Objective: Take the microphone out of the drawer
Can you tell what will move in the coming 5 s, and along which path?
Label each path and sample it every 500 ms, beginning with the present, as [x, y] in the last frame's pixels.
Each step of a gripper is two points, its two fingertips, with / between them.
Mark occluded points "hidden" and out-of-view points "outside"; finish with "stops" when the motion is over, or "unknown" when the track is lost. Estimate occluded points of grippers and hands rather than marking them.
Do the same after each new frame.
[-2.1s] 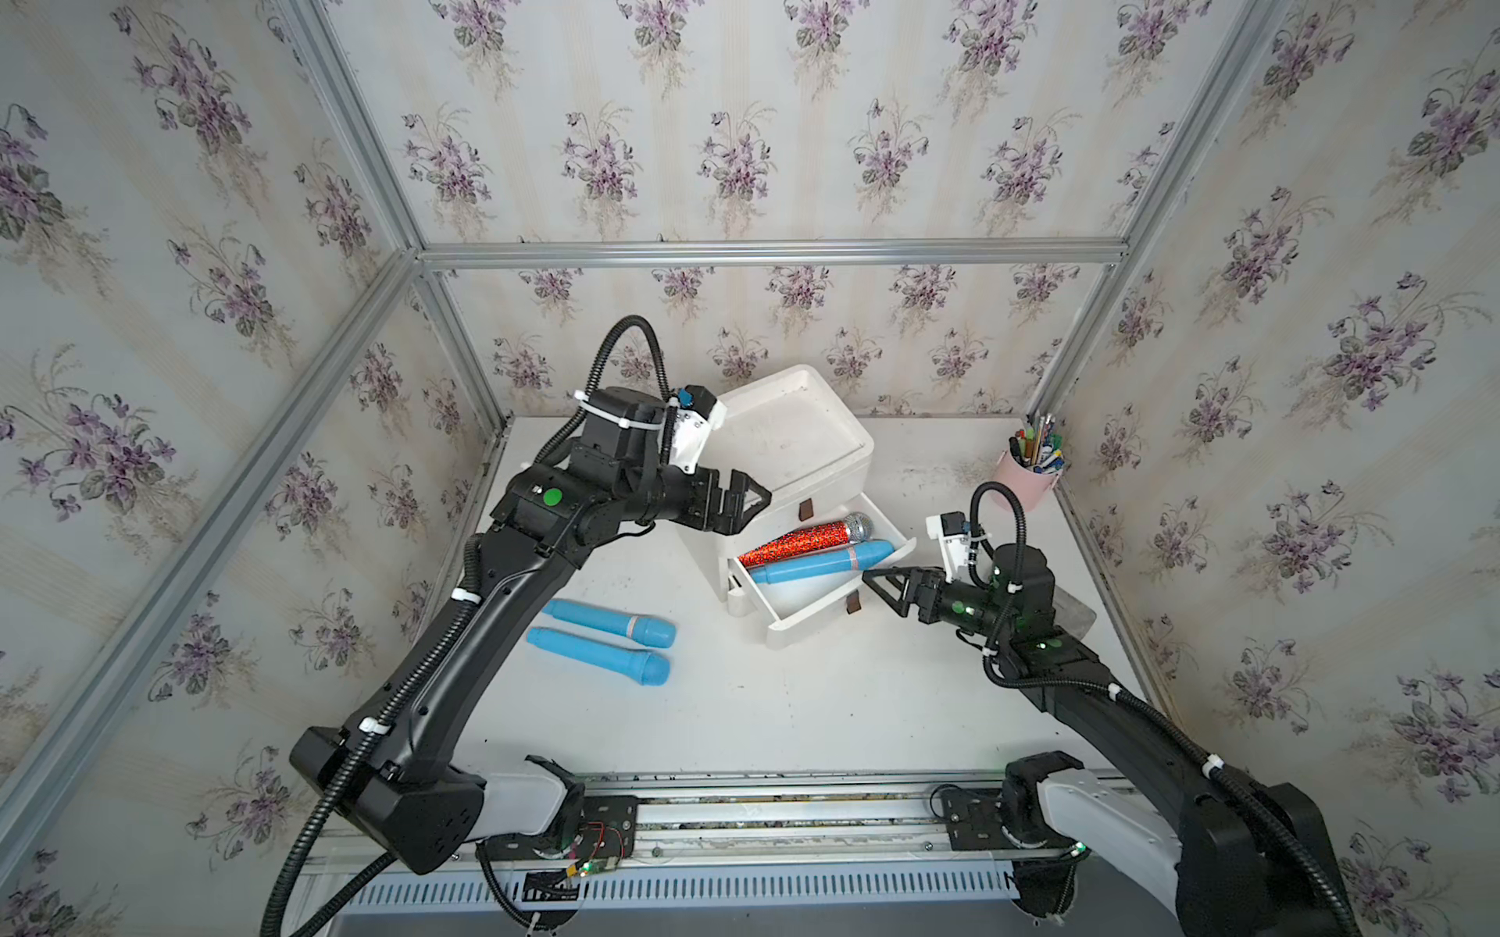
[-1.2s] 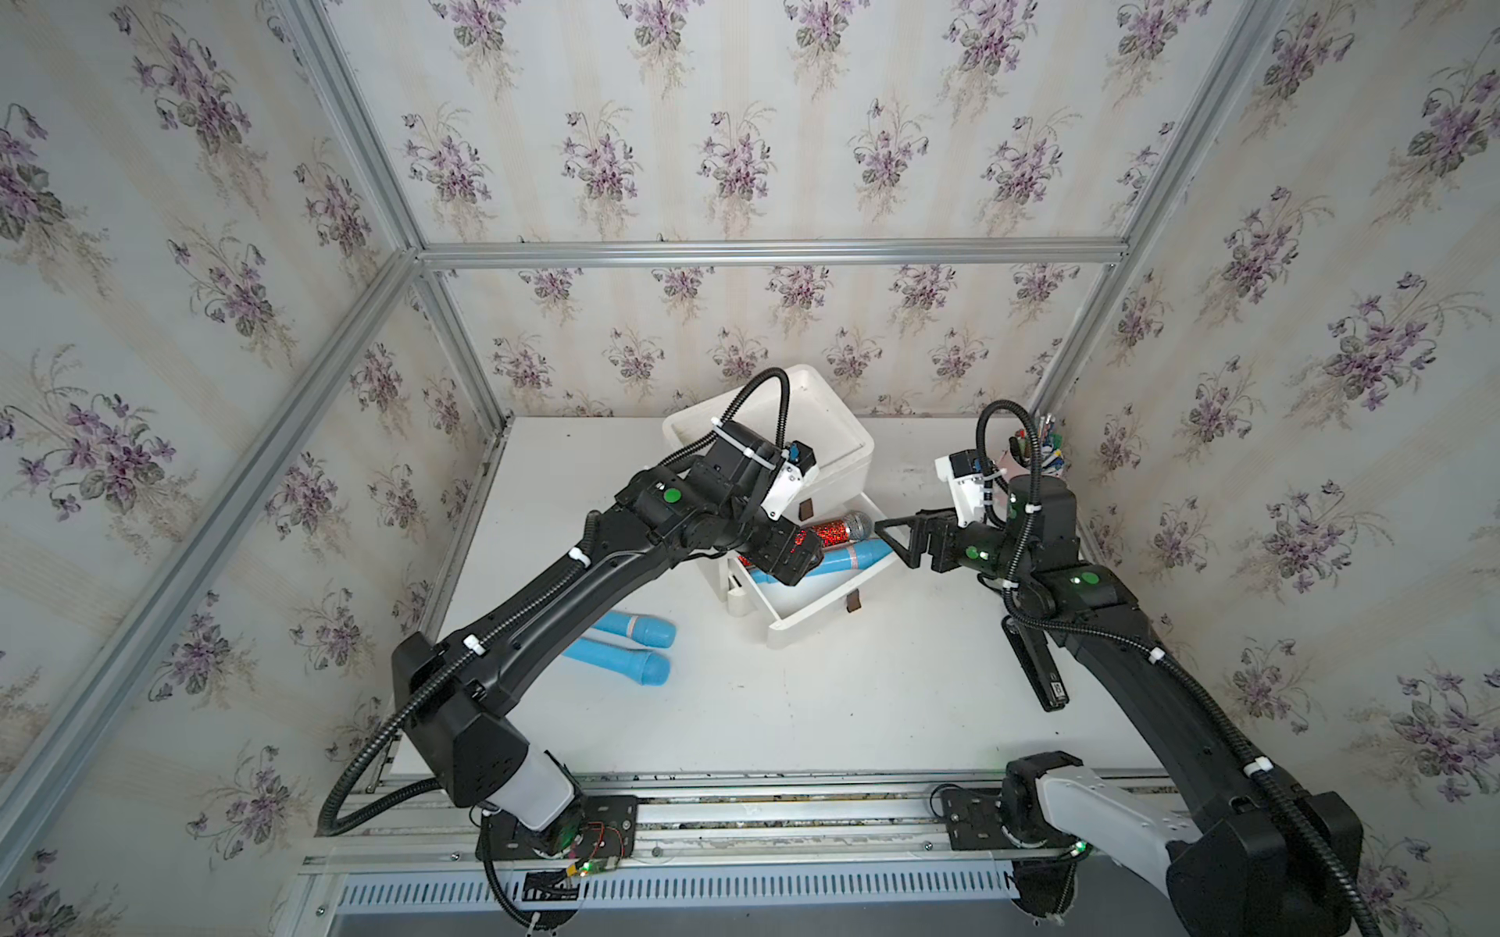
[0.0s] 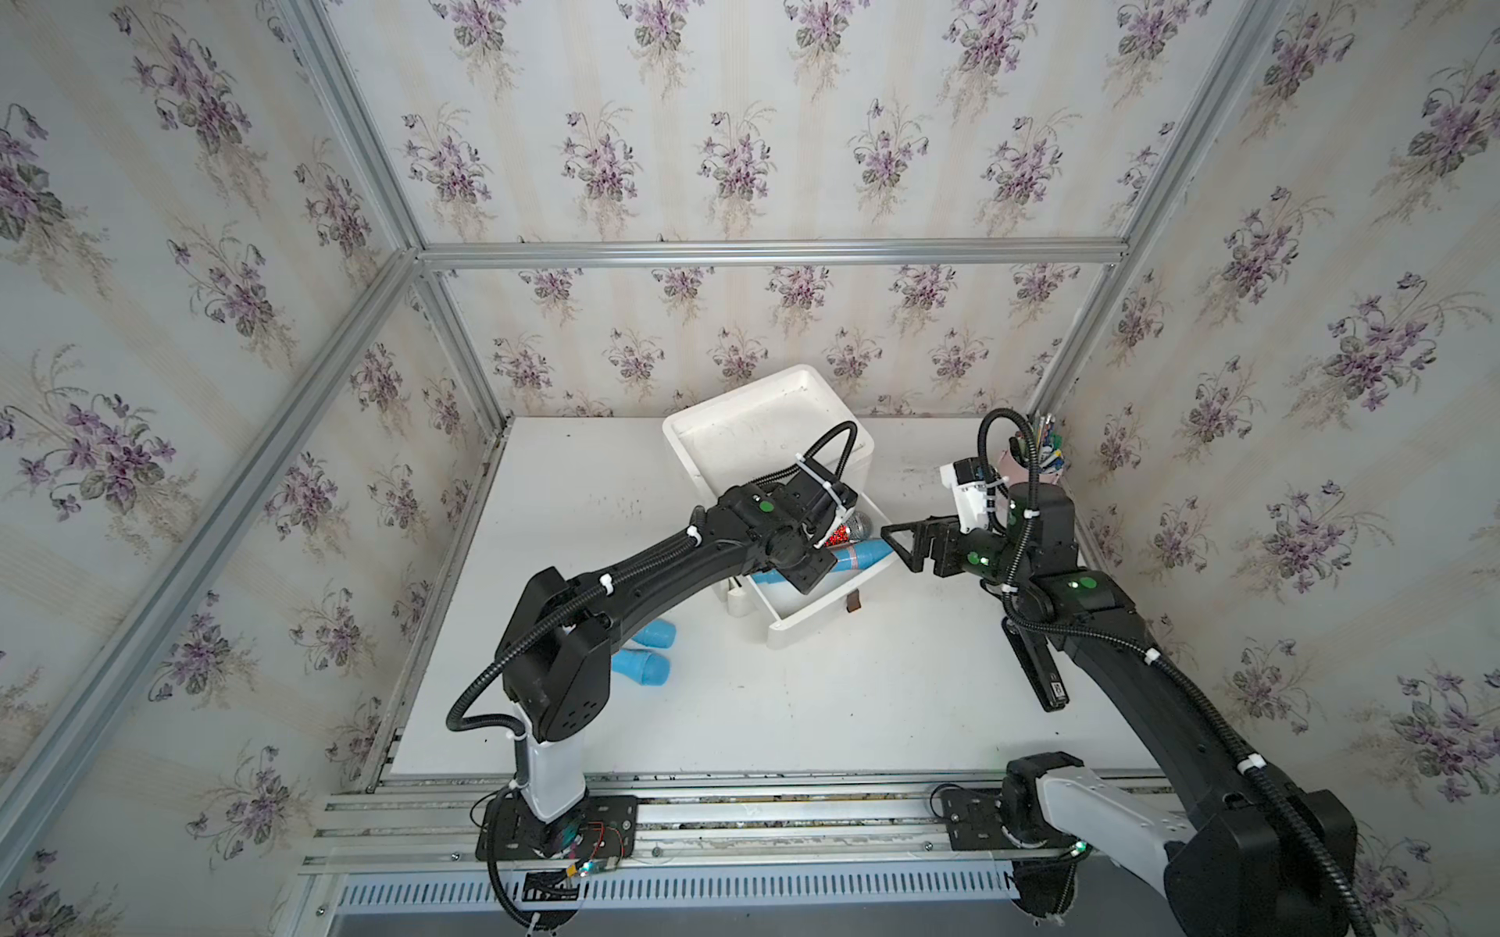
blue microphone: [823, 562] [823, 562] [825, 565] [831, 555] [830, 546] [832, 546] [832, 532] [820, 534] [809, 568] [816, 614] [812, 649]
left gripper: [823, 546]/[832, 569] [823, 550]/[832, 574] [823, 553]/[834, 574] [823, 545]/[836, 564] [823, 539]/[837, 558] [823, 539]/[837, 558] [820, 527]/[834, 546] [809, 529]/[825, 546] [795, 563]/[811, 580] [805, 605]/[818, 625] [807, 640]/[818, 660]
right gripper: [881, 527]/[884, 534] [886, 529]/[888, 539] [888, 532]/[891, 541] [888, 532]/[891, 541] [891, 529]/[893, 539] [895, 525]/[898, 534] [900, 525]/[900, 534] [908, 519]/[908, 526] stops

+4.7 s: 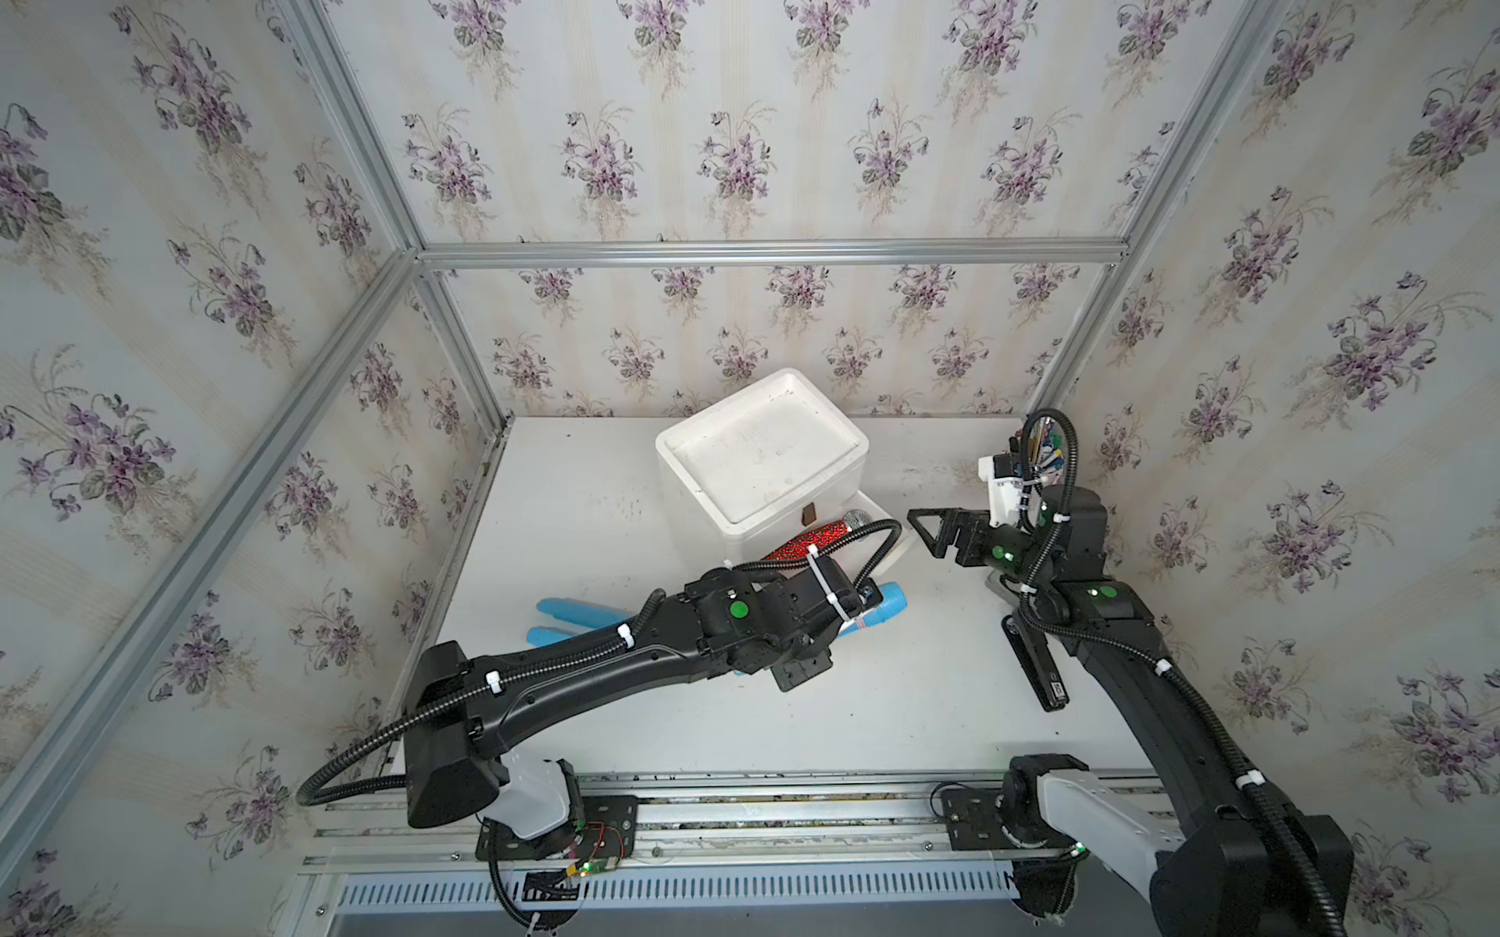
blue microphone: [818, 632] [809, 661] [806, 686] hidden hidden hidden hidden [844, 703] [795, 689] [757, 650] [675, 586]
left gripper: [811, 623]/[823, 644] [804, 651]/[816, 670] [806, 675]/[816, 693] [820, 677]/[829, 696] [834, 679]/[842, 698] [848, 682]/[855, 700] [850, 686]/[857, 705] [851, 691]/[858, 710] [805, 675]/[813, 695] [751, 642]/[765, 662] [660, 586]/[683, 595]

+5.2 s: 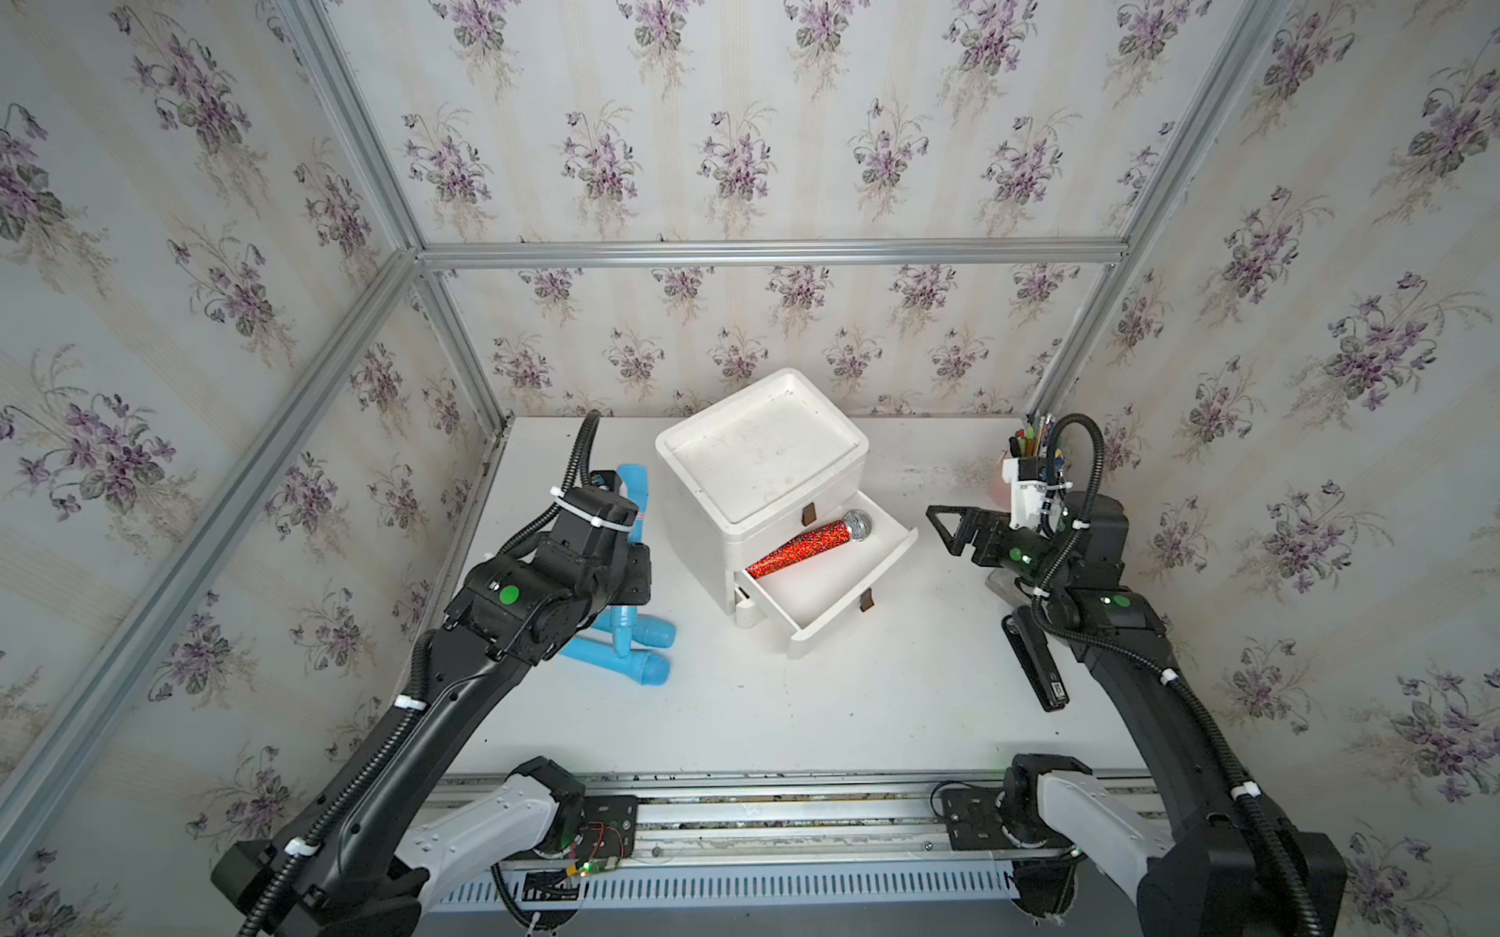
blue microphone: [628, 558] [613, 613] [598, 669] [591, 700] [600, 689] stops
left gripper: [614, 560]/[642, 562] [606, 611]/[620, 620] [598, 663]/[597, 678] [598, 691]/[588, 710] [612, 679]/[598, 700] [626, 654]/[607, 682] [652, 579]/[642, 597] [684, 518]/[687, 536] [744, 520]/[739, 533] [823, 550]/[816, 562] [867, 569]/[862, 586]
right gripper: [926, 506]/[928, 515] [926, 507]/[927, 515] [926, 508]/[926, 515] [926, 508]/[926, 515] [926, 508]/[926, 515] [926, 508]/[926, 515] [923, 511]/[926, 520] [884, 527]/[886, 536] [857, 542]/[859, 551] [865, 546]/[867, 555] [881, 558]/[884, 567]

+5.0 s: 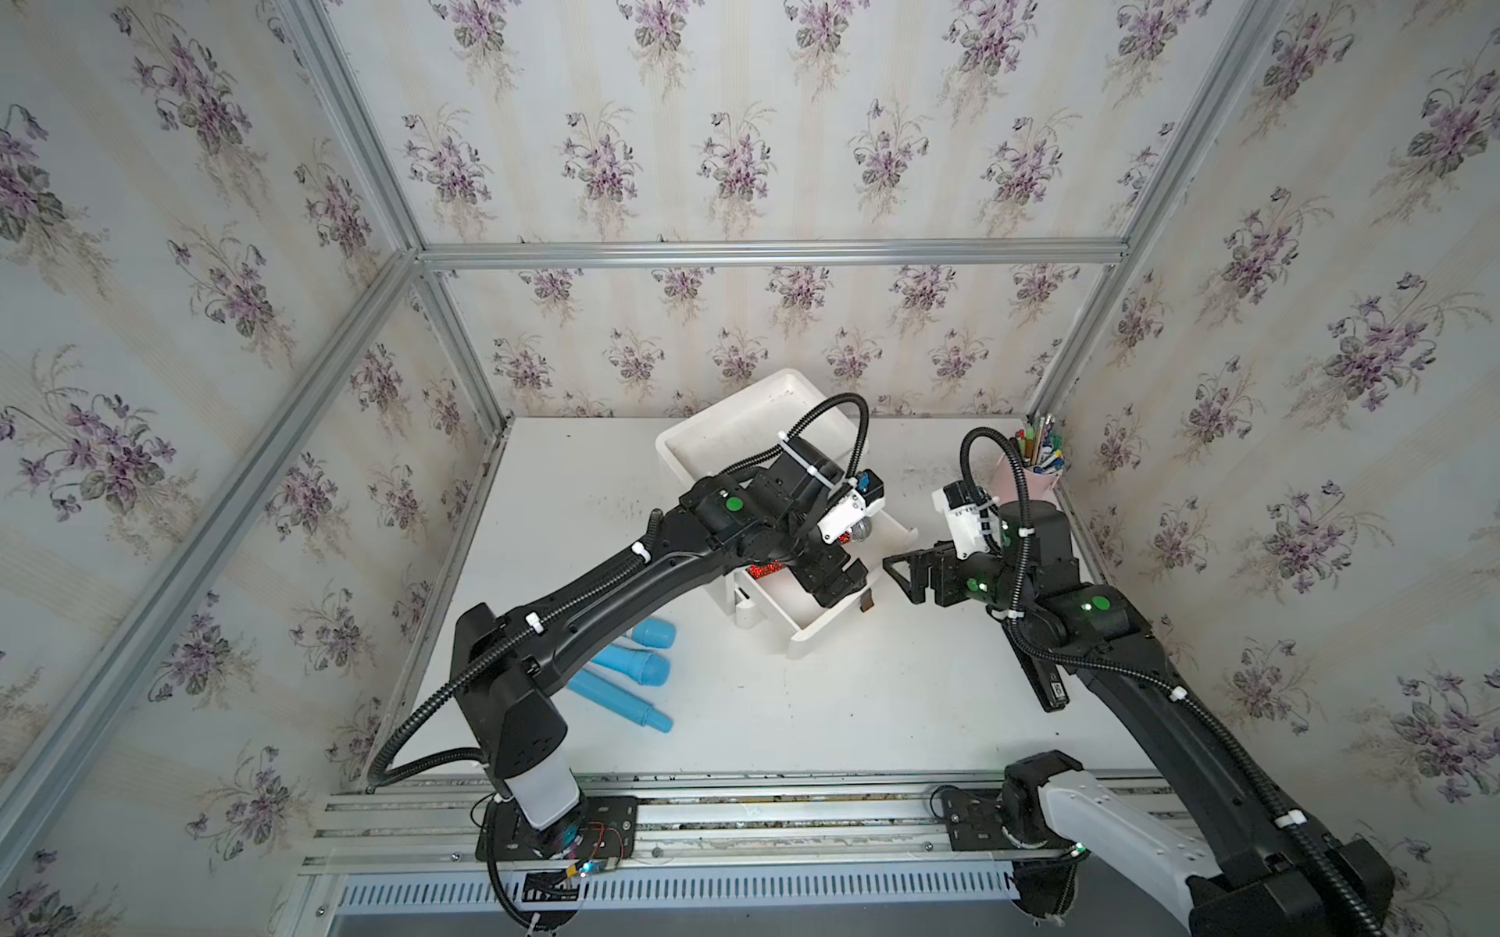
left gripper: [867, 569]/[862, 586] [858, 546]/[862, 567] [851, 530]/[862, 556] [846, 522]/[862, 550] [846, 520]/[862, 549] [848, 524]/[864, 552] [847, 525]/[863, 553] [841, 525]/[858, 553] stops

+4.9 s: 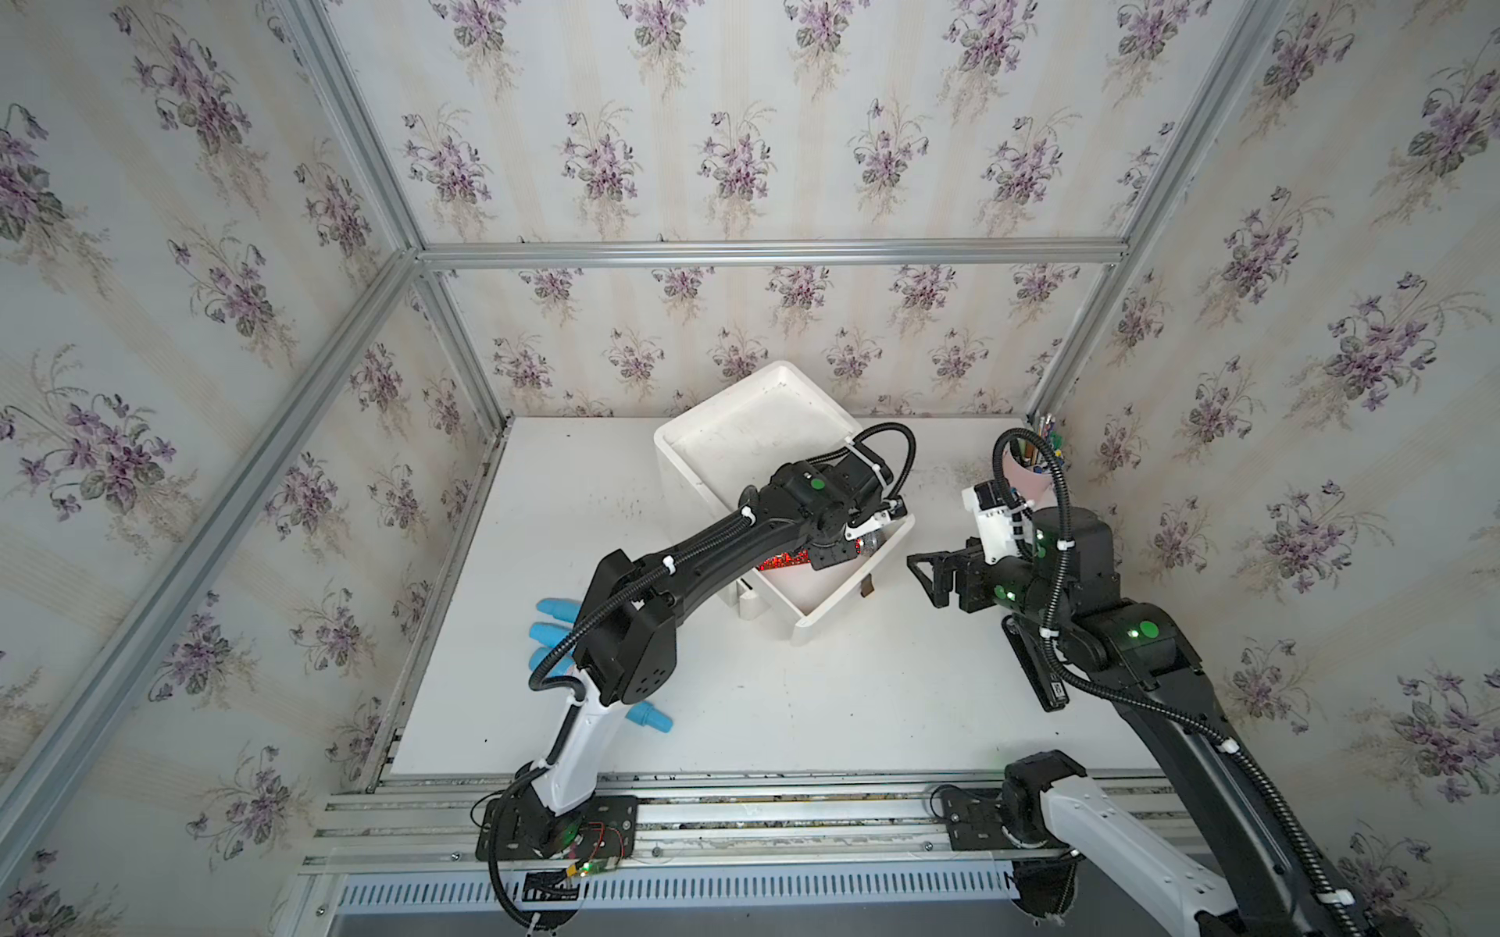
red glitter microphone: [818, 548] [818, 548] [820, 550] [823, 548] [823, 539] [823, 539] [824, 534] [819, 522] [772, 541] [715, 576] [688, 593]
left gripper: [837, 525]/[851, 553] [834, 532]/[846, 560] [834, 534]/[846, 558] [834, 531]/[844, 552] [832, 522]/[841, 543] [832, 522]/[842, 543] [830, 518]/[842, 539] [822, 507]/[833, 528] [775, 525]/[788, 546] [723, 554]/[739, 573] [688, 575]/[706, 592]

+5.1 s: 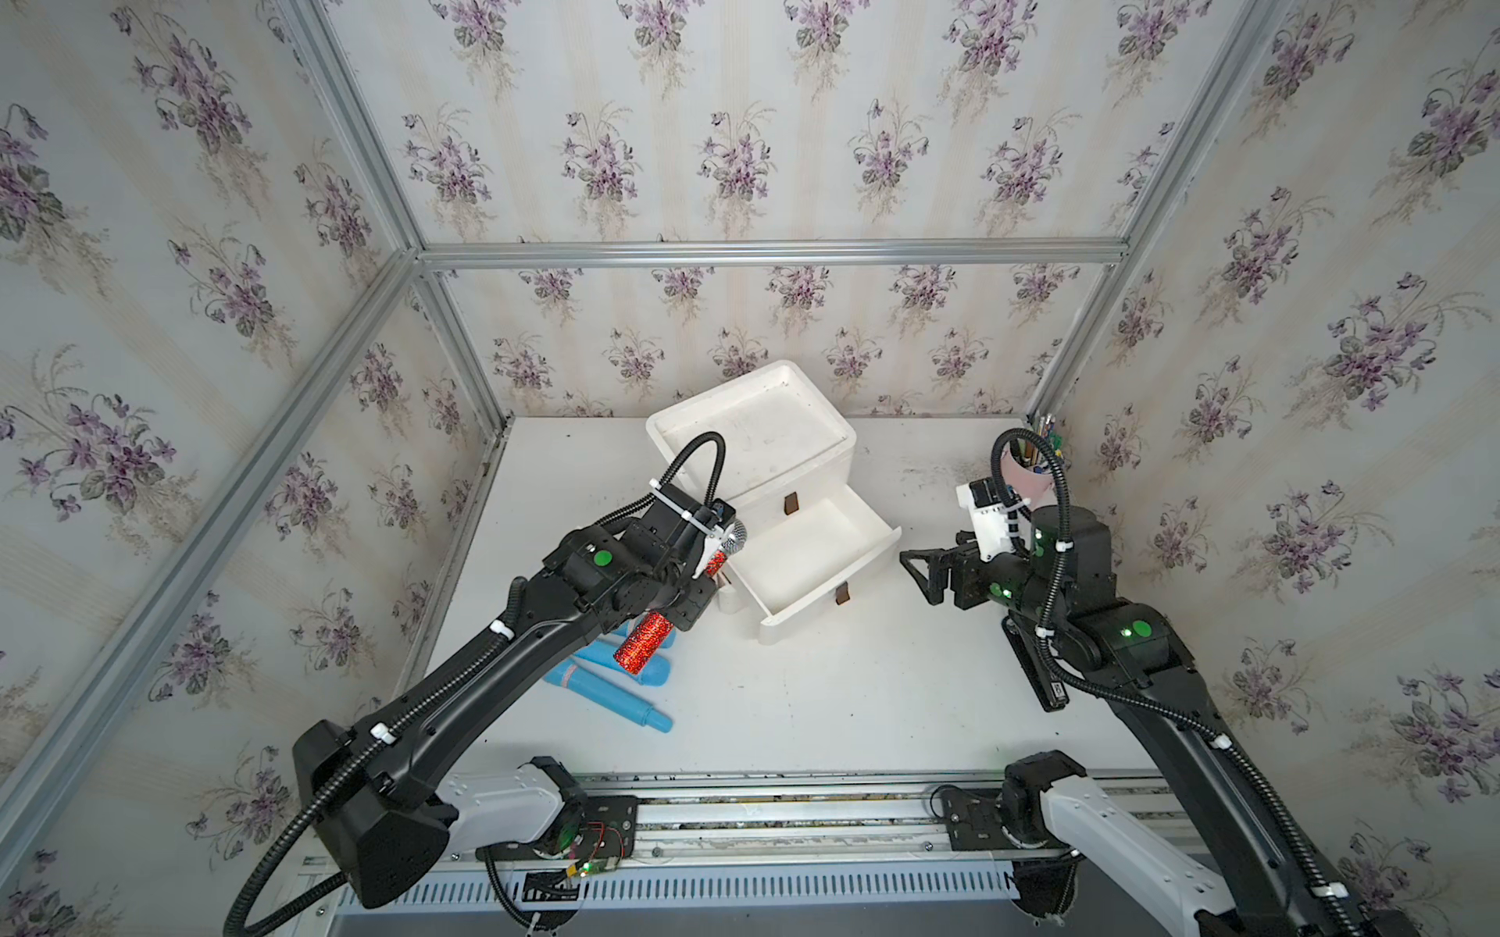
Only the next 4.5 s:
red glitter microphone: [684, 595] [653, 541] [582, 517] [580, 542] [595, 575] [603, 582] [611, 588] [618, 578] [628, 559] [630, 555]
left gripper: [682, 579]/[701, 595] [639, 540]/[663, 547] [574, 508]/[591, 509] [584, 524]/[566, 541] [595, 559]/[584, 581] [603, 568]/[595, 591] [612, 569]/[602, 594] [622, 538]/[605, 578] [642, 477]/[621, 516] [642, 436]/[633, 452]
right gripper: [900, 553]/[900, 560] [896, 550]/[898, 560] [897, 552]/[897, 561] [893, 558]/[895, 568] [893, 563]/[893, 572] [891, 568]/[893, 576] [891, 569]/[893, 576] [891, 569]/[892, 576] [887, 571]/[889, 580] [879, 576]/[881, 583]

